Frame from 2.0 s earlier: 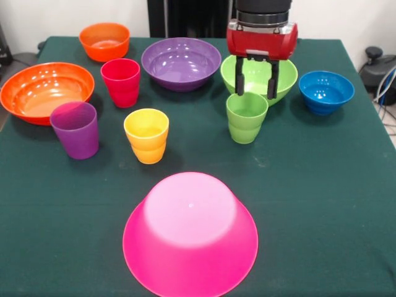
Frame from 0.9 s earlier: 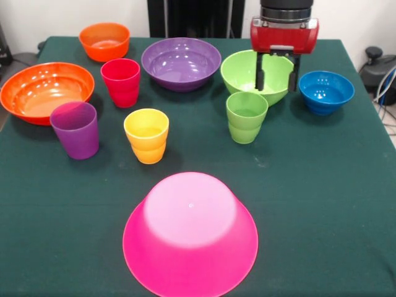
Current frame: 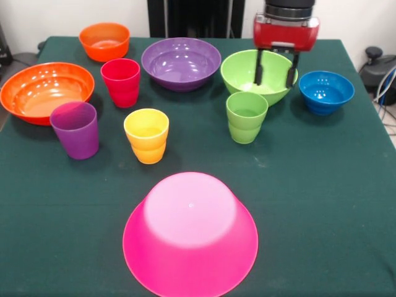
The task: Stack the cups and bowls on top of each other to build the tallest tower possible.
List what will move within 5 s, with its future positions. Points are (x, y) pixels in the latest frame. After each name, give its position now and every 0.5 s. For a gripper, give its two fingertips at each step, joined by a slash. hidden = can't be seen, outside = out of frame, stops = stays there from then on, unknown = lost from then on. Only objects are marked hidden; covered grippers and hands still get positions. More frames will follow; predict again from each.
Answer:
gripper: (283, 87)/(260, 84) (242, 90)/(221, 86) (244, 88)/(223, 83) (260, 81)/(239, 77) (266, 70)/(243, 66) (268, 63)/(245, 59) (294, 74)/(272, 69) (295, 88)/(275, 82) (277, 96)/(259, 89) (273, 100)/(255, 93) (275, 102)/(258, 95)

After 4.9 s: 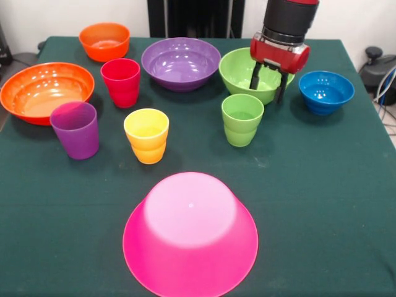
green bowl: (257, 76) (236, 71) (235, 75) (241, 68) (238, 55) (237, 58) (238, 57) (236, 59) (229, 103) (220, 143) (217, 152)
purple bowl: (181, 64) (173, 63) (168, 62) stops
gripper: (275, 102)/(257, 94) (266, 97)/(263, 96) (265, 92)/(264, 92) (269, 74)/(269, 74) (269, 56)/(269, 56) (268, 59)/(268, 59) (276, 58)/(276, 58) (279, 56)/(279, 56) (276, 107)/(276, 107) (271, 161)/(271, 161) (264, 173)/(264, 173)

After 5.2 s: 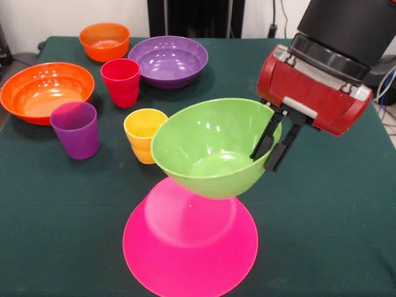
green bowl: (217, 147) (216, 153) (206, 166) (192, 173) (182, 178) (180, 183) (185, 185) (194, 185) (201, 186) (200, 187) (195, 185)
gripper: (267, 167)/(267, 167) (271, 172)/(271, 172) (257, 191)/(257, 191) (238, 200)/(238, 200) (227, 203)/(227, 203) (229, 210)/(229, 210) (236, 210)/(236, 210) (245, 209)/(245, 209) (253, 210)/(253, 210) (251, 211)/(251, 211) (245, 211)/(245, 211)

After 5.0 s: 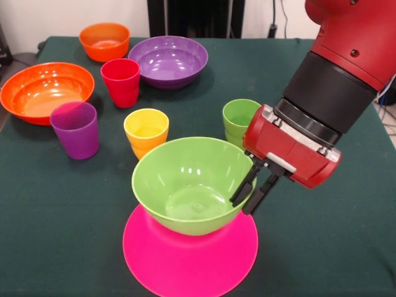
green bowl: (194, 185) (190, 182) (188, 182) (187, 181) (186, 177) (187, 176) (197, 189) (261, 287) hidden hidden hidden
gripper: (243, 210)/(243, 210) (239, 208)/(239, 208) (238, 208)/(238, 208) (237, 208)/(237, 208) (232, 198)/(232, 198) (235, 196)/(235, 196) (253, 203)/(247, 199) (271, 211)/(240, 191) (269, 210)/(238, 191) (268, 210)/(237, 190) (250, 188)/(220, 170)

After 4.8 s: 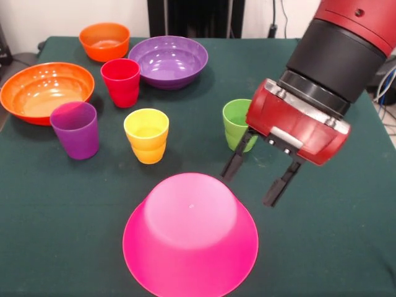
gripper: (265, 202)/(234, 183) (226, 176)/(198, 159) (186, 154)/(163, 138) (203, 154)/(180, 140) (211, 148)/(187, 134) (214, 140)/(189, 125) (212, 127)/(190, 113) (228, 119)/(206, 106) (218, 116)/(198, 103) (184, 89)/(169, 76) (193, 70)/(179, 58)

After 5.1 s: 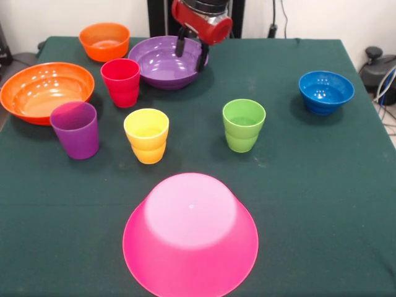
purple bowl: (168, 62) (168, 62) (168, 62) (168, 62) (168, 61) (168, 61) (168, 61) (168, 61) (163, 58) (159, 59) (167, 52)
gripper: (197, 70)/(183, 58) (206, 78)/(191, 67) (204, 85)/(189, 75) (204, 88)/(189, 77) (201, 85)/(186, 75) (200, 79)/(185, 69) (199, 79)/(184, 68) (192, 84)/(178, 73) (184, 83)/(182, 81) (183, 80)/(181, 79) (192, 65)/(192, 65)

